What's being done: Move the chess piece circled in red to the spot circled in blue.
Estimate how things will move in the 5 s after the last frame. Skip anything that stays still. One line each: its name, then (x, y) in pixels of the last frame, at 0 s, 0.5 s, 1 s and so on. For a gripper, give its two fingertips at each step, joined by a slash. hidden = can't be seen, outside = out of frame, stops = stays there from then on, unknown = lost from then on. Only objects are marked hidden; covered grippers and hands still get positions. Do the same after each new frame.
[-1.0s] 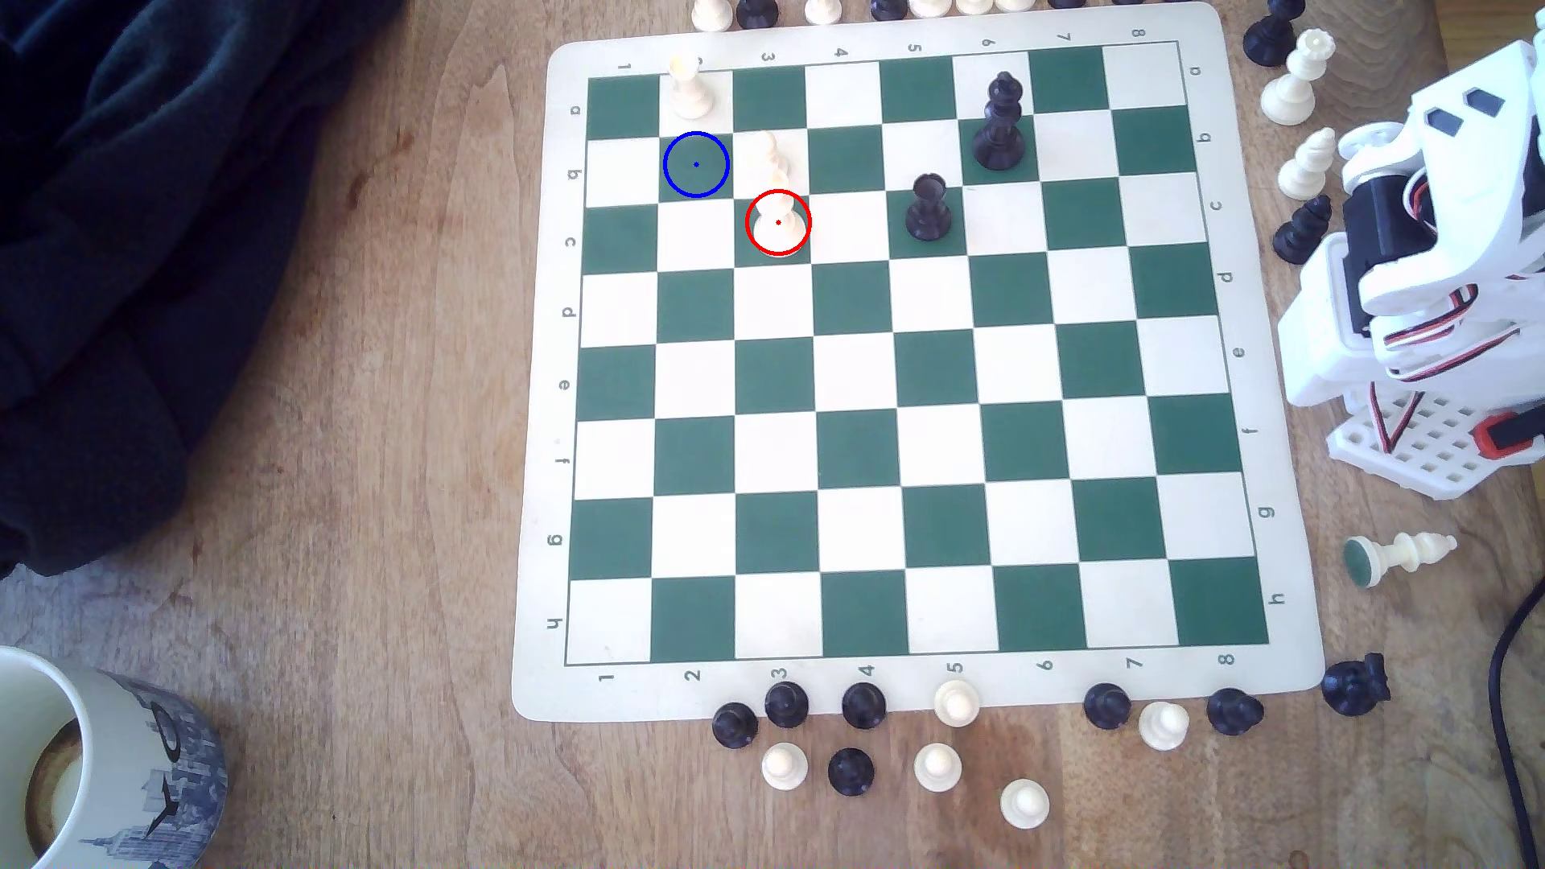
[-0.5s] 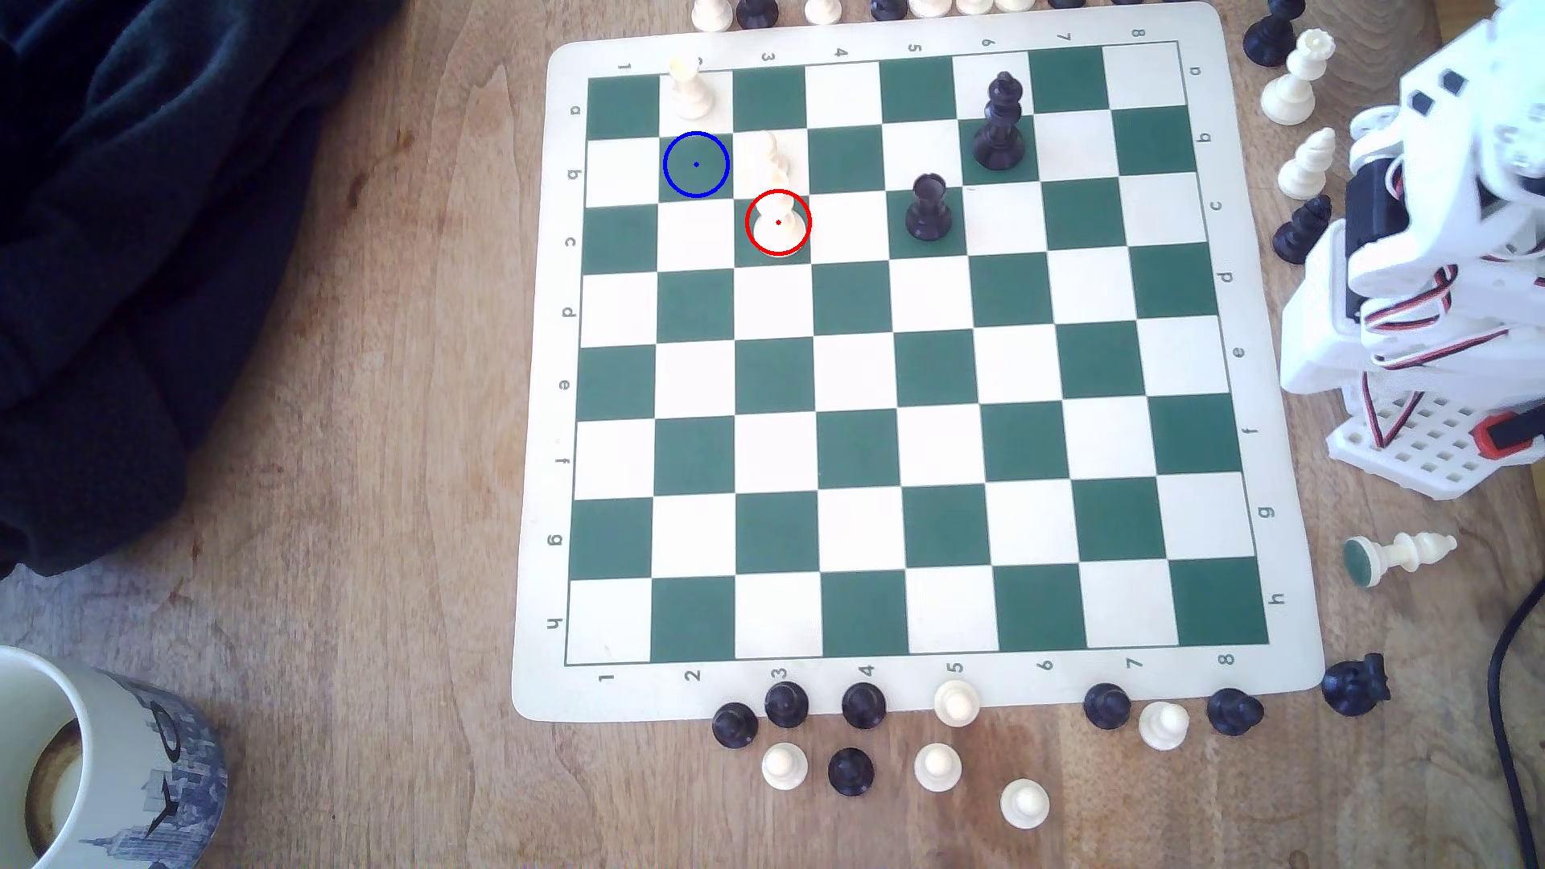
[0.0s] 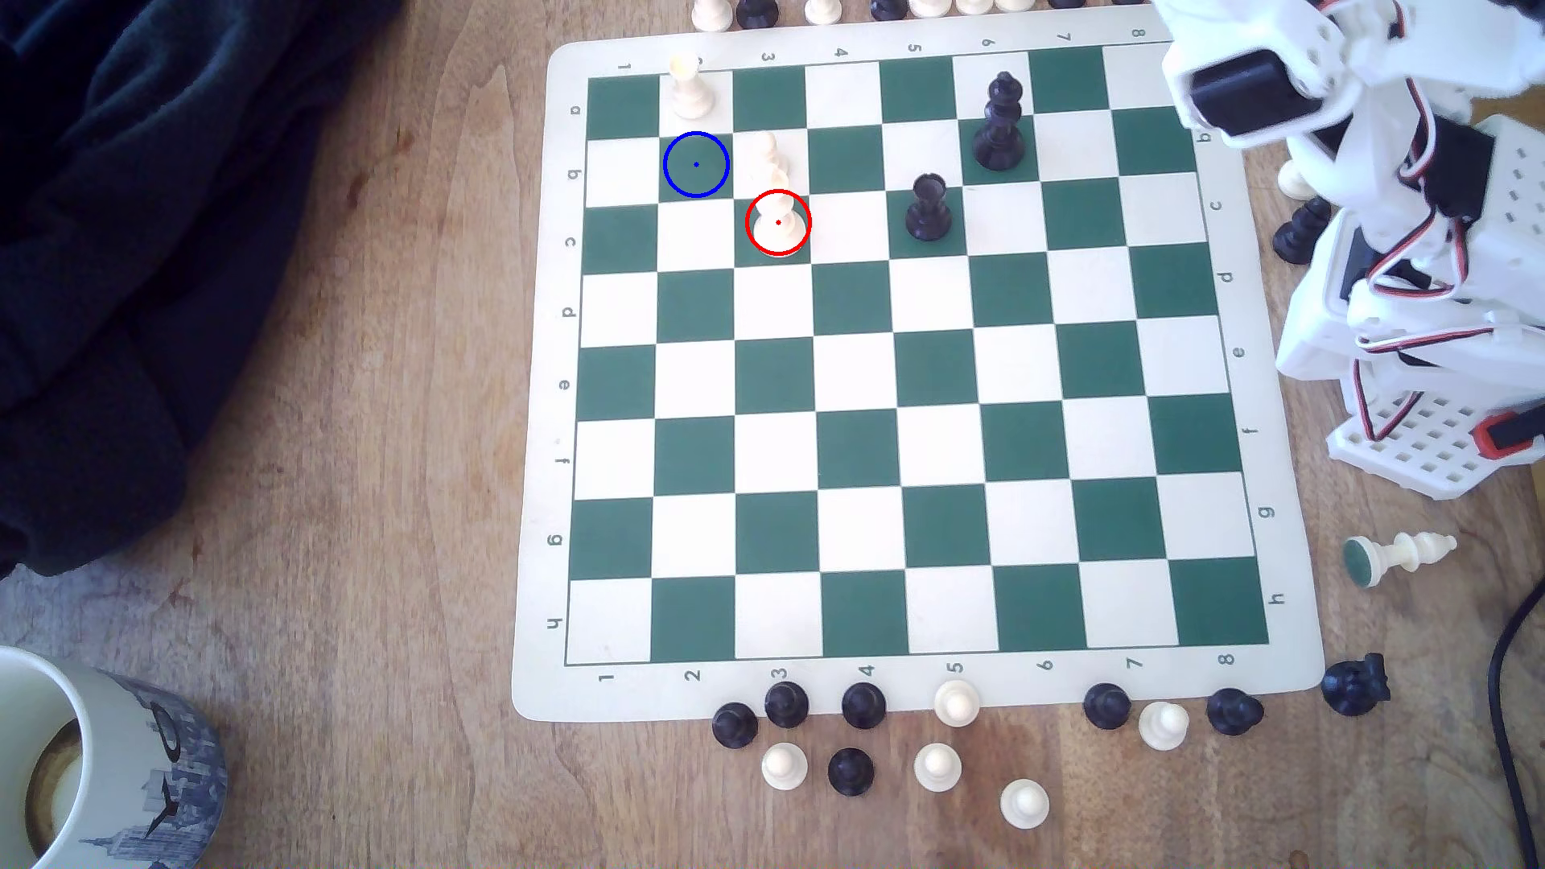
gripper: outside (854, 58)/(854, 57) (808, 124)/(822, 95) (776, 191)/(794, 155) (796, 206)/(815, 169) (778, 215)/(797, 178) (765, 225)/(782, 190) (753, 221)/(765, 198) (760, 223)/(778, 187) (762, 231)/(774, 205) (771, 234)/(780, 216)

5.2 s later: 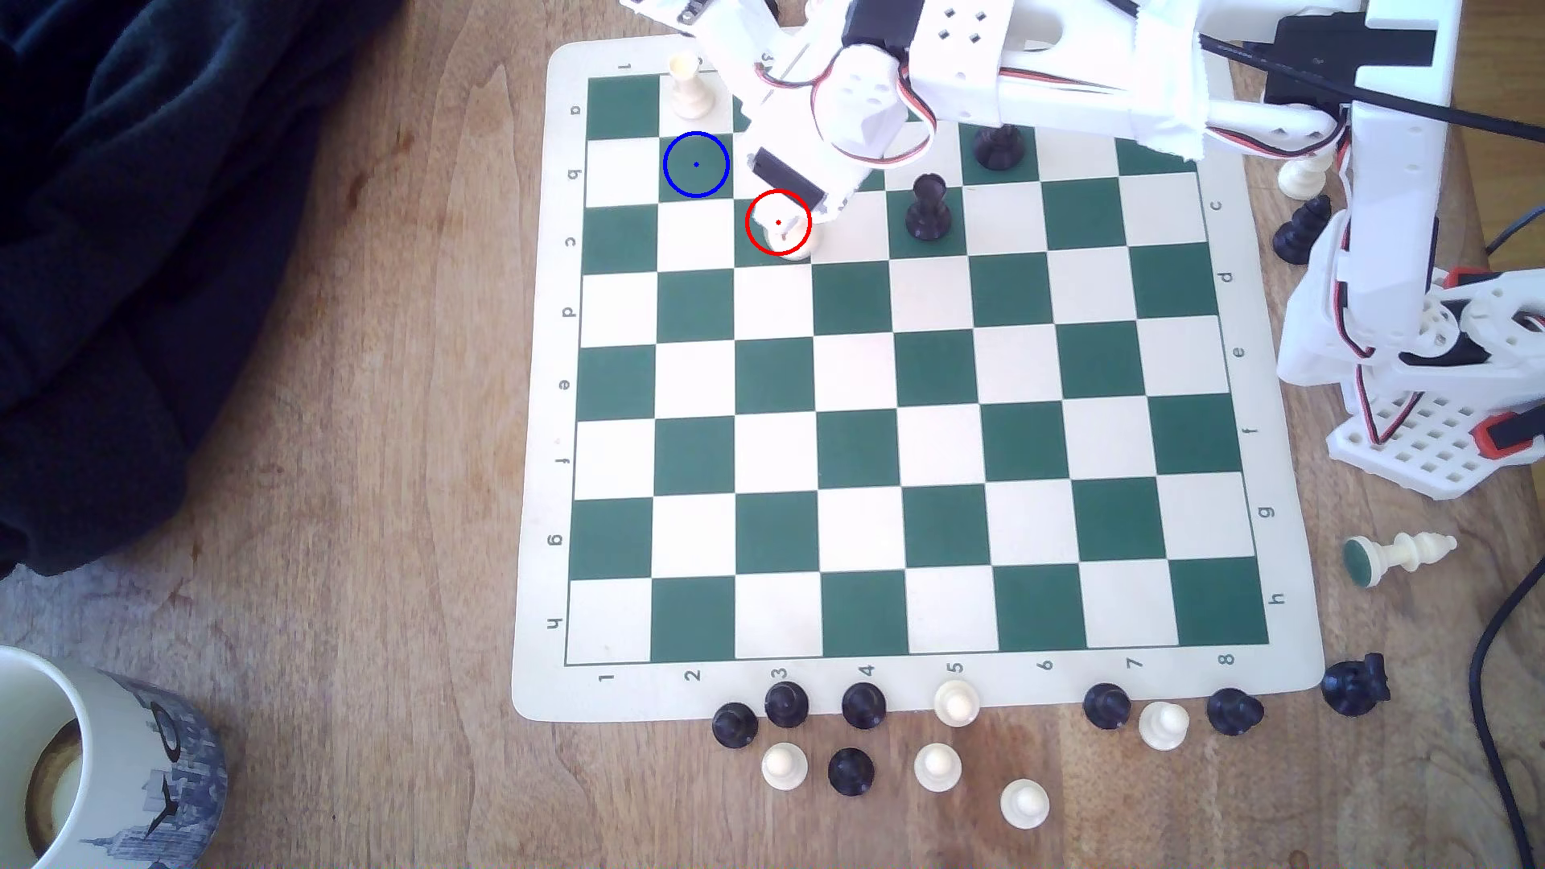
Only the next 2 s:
white chess piece: (782, 217) (705, 157) stops
gripper: (783, 238)/(792, 219) (715, 168)/(724, 148) (683, 146)/(693, 128) (680, 158)/(690, 141) (684, 168)/(694, 151)

